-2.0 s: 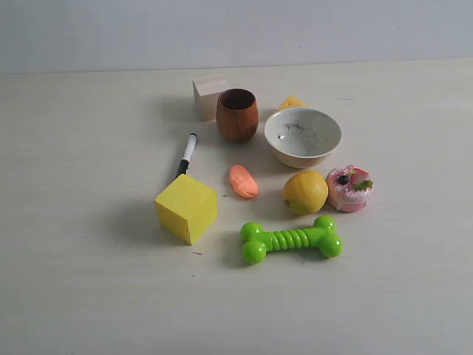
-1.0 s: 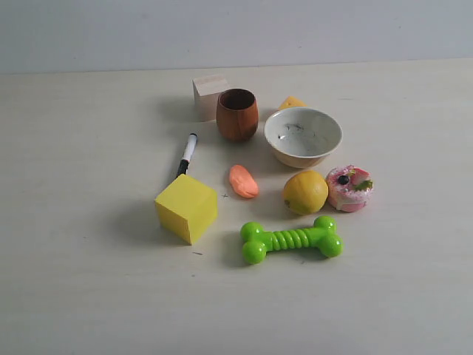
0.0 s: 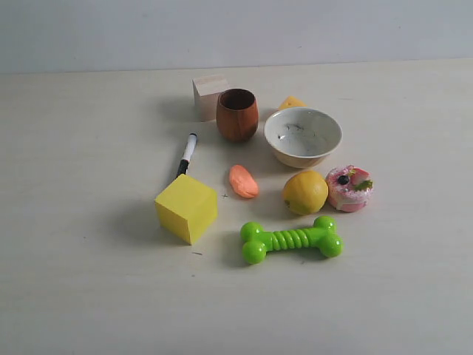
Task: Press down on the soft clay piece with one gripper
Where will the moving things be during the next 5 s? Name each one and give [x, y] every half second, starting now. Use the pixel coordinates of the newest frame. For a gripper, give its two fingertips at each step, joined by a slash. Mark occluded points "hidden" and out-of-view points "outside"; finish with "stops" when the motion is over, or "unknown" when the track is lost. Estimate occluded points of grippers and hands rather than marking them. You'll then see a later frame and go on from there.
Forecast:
robot's left gripper: outside outside [106, 4]/[107, 5] [126, 2]/[126, 2] [178, 37]/[178, 37] [237, 109]/[237, 110] [242, 149]/[242, 150] [238, 153]/[239, 154] [242, 171]/[243, 172] [246, 184]/[246, 184] [244, 180]/[244, 180]

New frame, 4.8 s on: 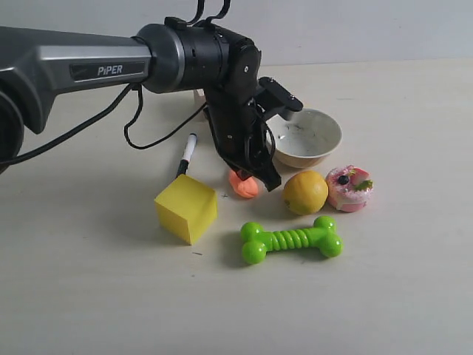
robot's left gripper: [249, 178]/[249, 179] [244, 182]/[244, 183] [244, 189]/[244, 190] [244, 194]/[245, 194] [246, 192]/[246, 192] [244, 183]/[249, 189] [239, 175]/[254, 190] [245, 176]/[246, 177] [247, 141]/[247, 142] [135, 42]/[135, 42] outside

